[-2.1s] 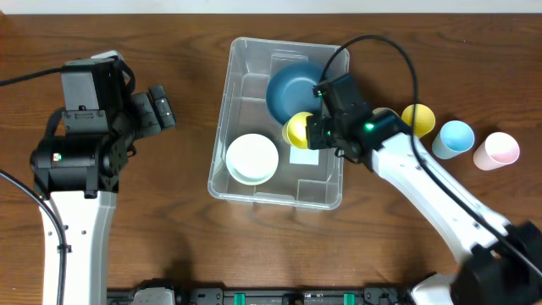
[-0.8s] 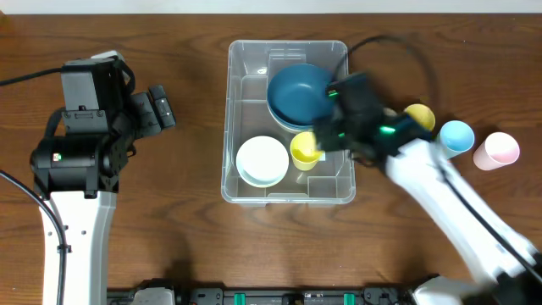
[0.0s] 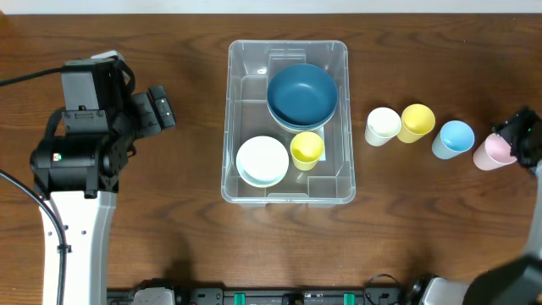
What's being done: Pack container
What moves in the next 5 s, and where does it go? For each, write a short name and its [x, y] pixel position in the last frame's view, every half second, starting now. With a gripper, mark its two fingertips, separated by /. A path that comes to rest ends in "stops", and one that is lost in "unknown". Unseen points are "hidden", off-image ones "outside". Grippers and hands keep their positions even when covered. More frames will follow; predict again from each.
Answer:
pink cup: [496, 151] [495, 158] [499, 139] [441, 124] [339, 139] [324, 143] [309, 147] stops
light blue cup: [453, 140] [453, 140] [453, 140] [453, 140] [453, 140] [453, 140] [453, 140] [453, 140] [452, 140] [437, 107] [336, 131]
robot's right gripper: [508, 131]/[533, 159] [499, 167]/[512, 186] [517, 174]/[517, 174] [425, 115]/[425, 115] [335, 139]/[335, 139] [319, 141]/[340, 139] [388, 97]/[417, 103] [468, 121]/[489, 140] [458, 149]/[462, 154] [464, 112]/[464, 112] [332, 133]/[332, 133]

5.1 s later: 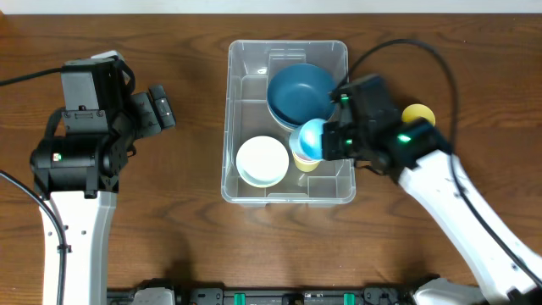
yellow cup: [416, 123] [416, 123] [416, 123] [416, 123] [416, 123] [421, 125] [376, 94] [312, 141] stops
robot's right gripper: [324, 140]/[324, 140] [322, 143]/[323, 143] [335, 118]/[372, 118] [457, 101]/[490, 123] [432, 119]/[451, 135] [434, 134]/[434, 134] [385, 98]/[385, 98] [327, 138]/[327, 138] [338, 122]/[373, 120] [413, 109]/[445, 122] [393, 123]/[415, 133]

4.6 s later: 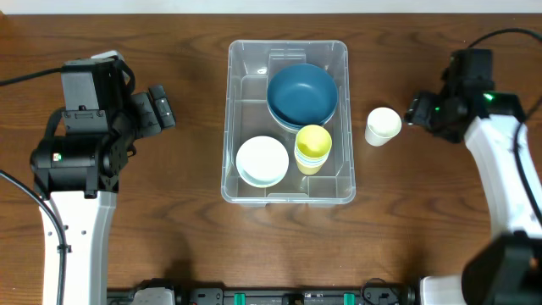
white cup: [383, 126] [383, 126] [384, 129] [353, 113] [317, 139] [312, 148] [313, 141] stops
robot's right gripper: [405, 113]/[434, 125] [394, 124]/[413, 132] [393, 140]/[398, 142] [380, 110]/[380, 110] [322, 142]/[322, 142] [328, 143]/[328, 143] [305, 131]/[340, 121] [307, 112]/[354, 99] [350, 107]/[407, 96] [425, 144]/[479, 155] [405, 181]/[446, 194]

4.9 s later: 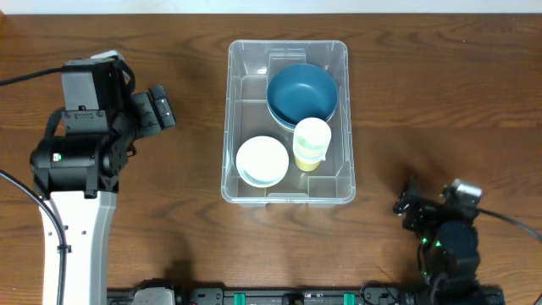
robot's left gripper: [111, 110]/[160, 97] [111, 110]/[160, 97] [111, 110]/[160, 97] [109, 119]/[159, 106] [118, 164]/[166, 153] [138, 190]/[180, 181] [144, 200]/[185, 192] [147, 200]/[188, 193] [150, 206]/[190, 199] stops

